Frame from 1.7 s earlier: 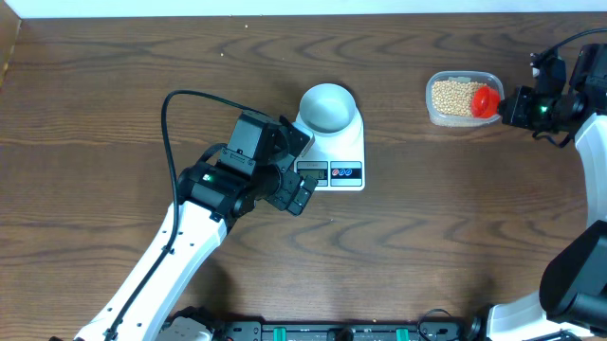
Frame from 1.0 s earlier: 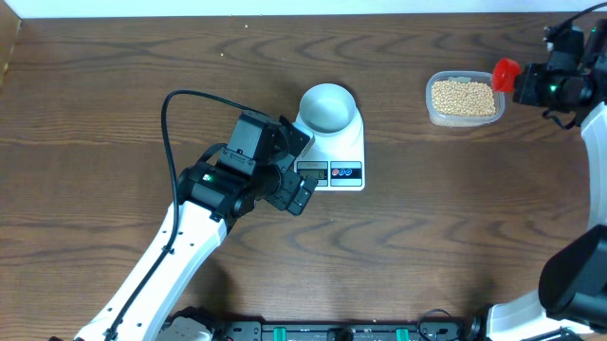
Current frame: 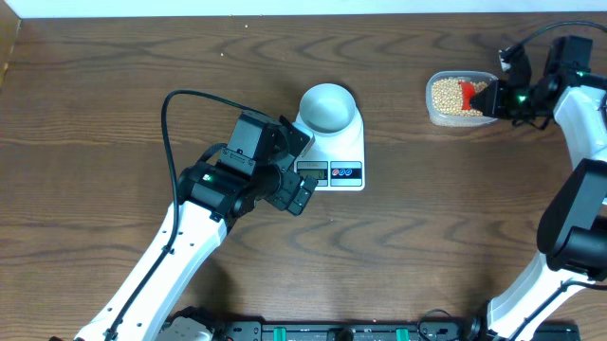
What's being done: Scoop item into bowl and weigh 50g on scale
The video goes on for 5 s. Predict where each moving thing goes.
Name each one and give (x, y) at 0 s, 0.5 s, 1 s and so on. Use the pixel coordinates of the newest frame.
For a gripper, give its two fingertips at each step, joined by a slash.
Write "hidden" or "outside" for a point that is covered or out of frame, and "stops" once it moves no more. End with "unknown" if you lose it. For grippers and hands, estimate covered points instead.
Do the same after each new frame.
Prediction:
red measuring scoop: (473, 98) (475, 98) (477, 98) (484, 94) (493, 88) (469, 84) (435, 82) (387, 84) (347, 94) (337, 99) (337, 102)
portion of soybeans: (461, 98) (463, 96) (465, 95) (473, 90) (486, 83) (461, 80) (428, 80) (378, 83) (339, 94) (328, 99) (327, 104)
robot's right gripper: (472, 102)/(472, 102) (478, 107)/(478, 107) (480, 105)/(480, 105) (503, 102)/(503, 102) (519, 97)/(519, 97) (497, 92)/(497, 92) (457, 89)/(457, 89) (411, 87)/(411, 87) (371, 93)/(371, 93) (356, 98)/(356, 98) (359, 93)/(359, 93)

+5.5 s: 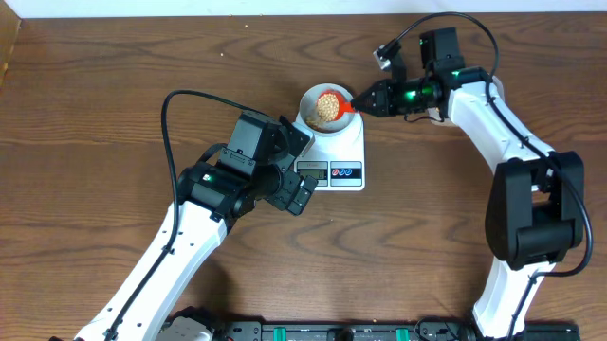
red measuring scoop: (338, 105) (338, 100) (338, 94) (339, 91) (343, 93) (346, 92) (349, 95) (344, 98) stops
robot's right gripper: (353, 104)/(353, 104) (352, 103)/(352, 103) (353, 96)/(353, 96) (354, 91)/(354, 91) (357, 94)/(357, 94) (360, 93)/(360, 93) (363, 97)/(363, 97) (355, 100)/(355, 100) stops

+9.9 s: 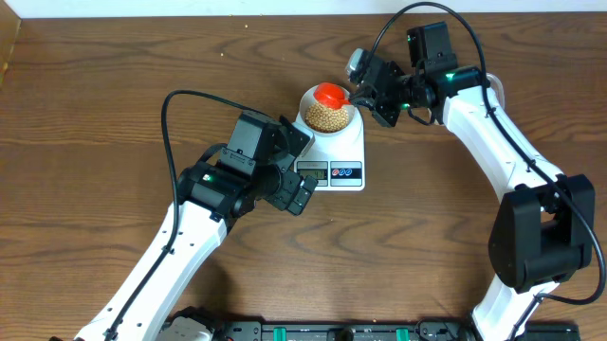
red measuring scoop: (335, 97) (335, 97) (365, 80) (421, 53) (463, 54) (481, 75) (478, 94) (479, 104) stops
robot's right gripper: (351, 99)/(351, 99) (352, 101)/(352, 101) (372, 78)/(372, 78) (437, 53)/(437, 53) (488, 60)/(488, 60) (497, 75)/(497, 75) (480, 87)/(492, 101) (483, 111)/(510, 141) (499, 113)/(539, 137) (467, 125)/(525, 118) (489, 175)/(560, 160)

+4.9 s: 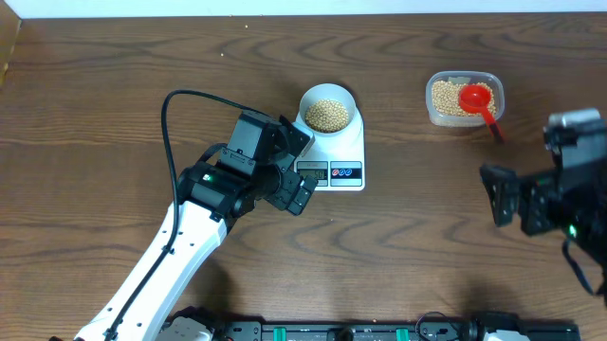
robot's left gripper: (277, 158)/(314, 185) (277, 158)/(314, 185) (277, 157)/(314, 185) (277, 157)/(314, 185) (277, 157)/(314, 185) (277, 157)/(314, 185) (276, 159)/(313, 187) (223, 147)/(271, 171) (172, 167)/(228, 179) (178, 184)/(229, 191) (177, 189)/(227, 194)
robot's right gripper: (483, 171)/(550, 155) (482, 173)/(553, 161) (454, 187)/(514, 177) (446, 195)/(501, 185) stops

